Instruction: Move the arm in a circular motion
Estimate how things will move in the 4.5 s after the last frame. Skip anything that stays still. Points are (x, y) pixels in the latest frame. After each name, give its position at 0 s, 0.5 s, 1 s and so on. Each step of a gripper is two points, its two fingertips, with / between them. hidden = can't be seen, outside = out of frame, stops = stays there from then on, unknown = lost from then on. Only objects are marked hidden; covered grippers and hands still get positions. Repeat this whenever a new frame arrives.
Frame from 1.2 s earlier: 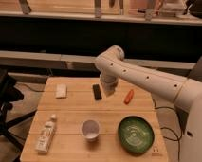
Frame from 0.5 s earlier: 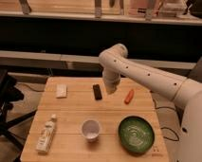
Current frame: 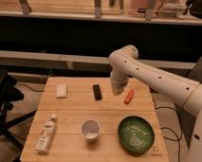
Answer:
robot's right gripper: (117, 95)/(117, 94) (120, 95)/(120, 94) (121, 96)/(120, 95) (121, 98)/(121, 97) (122, 100)/(121, 99) (121, 100)/(120, 99) (120, 100)/(120, 99) (121, 100)/(120, 98) (122, 100)/(122, 99) (122, 100)/(122, 99)

